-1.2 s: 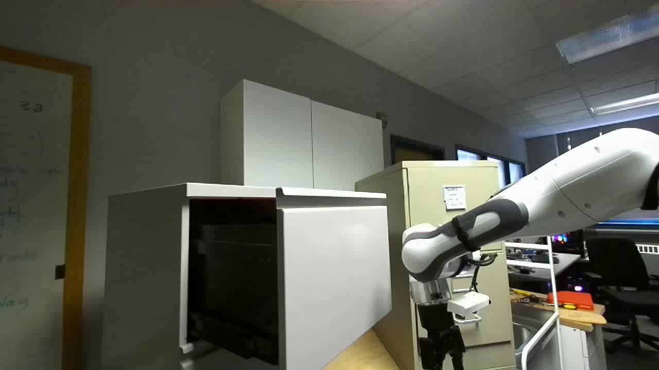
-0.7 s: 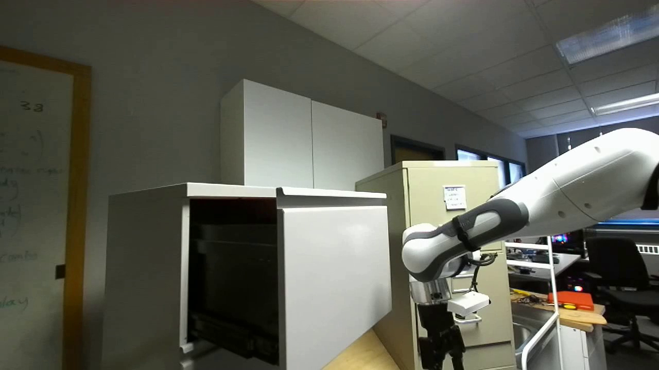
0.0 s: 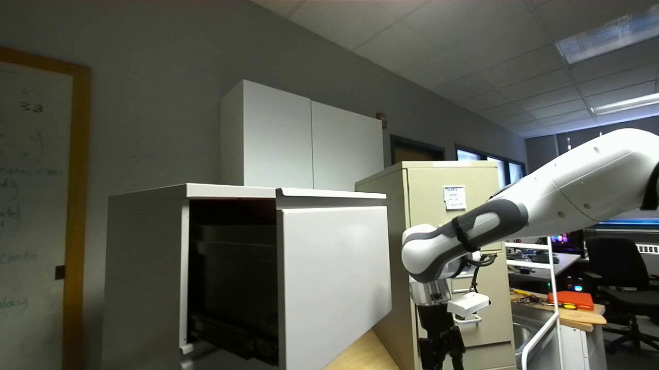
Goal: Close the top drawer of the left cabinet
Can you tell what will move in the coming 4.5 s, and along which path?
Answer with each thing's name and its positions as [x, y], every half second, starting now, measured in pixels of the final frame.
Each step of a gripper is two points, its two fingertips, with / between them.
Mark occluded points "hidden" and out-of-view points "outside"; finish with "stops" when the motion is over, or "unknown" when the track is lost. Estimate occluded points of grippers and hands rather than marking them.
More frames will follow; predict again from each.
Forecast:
light gray cabinet drawer: [288, 275] [288, 275] [288, 275] [288, 275] [288, 275] [284, 275] [275, 273] [254, 269] [239, 266] [229, 264]
gripper: outside [456, 364]/outside [452, 329]/[438, 343] [430, 298]/[424, 303] [399, 279]/[398, 279] [380, 275]/[380, 276] [362, 275]/[362, 275] [329, 270]/[328, 270] [297, 268]/[297, 268] [278, 270]/[278, 270]

